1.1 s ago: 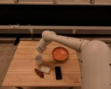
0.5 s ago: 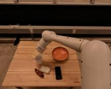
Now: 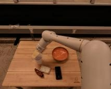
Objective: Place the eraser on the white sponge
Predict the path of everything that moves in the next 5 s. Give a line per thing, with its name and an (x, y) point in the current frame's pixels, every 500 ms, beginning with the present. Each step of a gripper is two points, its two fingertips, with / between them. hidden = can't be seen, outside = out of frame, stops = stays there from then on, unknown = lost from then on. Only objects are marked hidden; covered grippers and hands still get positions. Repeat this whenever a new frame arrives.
robot's right gripper: (32, 59)/(36, 51) (32, 59)/(36, 51) (32, 59)/(36, 51) (32, 59)/(36, 51) (32, 59)/(36, 51) (36, 59)/(41, 50) (42, 63)/(49, 55) (46, 71)/(55, 62) (50, 78)/(59, 69) (54, 80)/(64, 72) (55, 78)/(64, 71)

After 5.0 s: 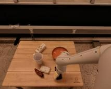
black eraser: (58, 73) (58, 73) (59, 72) (57, 70) (53, 68) (49, 66) (46, 65) (44, 66) (44, 68) (45, 69) (45, 69)
robot's right gripper: (55, 78)/(64, 71) (54, 76)/(63, 70) (55, 75)/(62, 71) (58, 72)/(59, 72) (56, 68)/(56, 68) (50, 66)/(50, 65) (47, 66)/(47, 65) (45, 67)/(45, 67) (44, 71)/(46, 68) (42, 74)/(49, 66) (42, 74)/(49, 66)

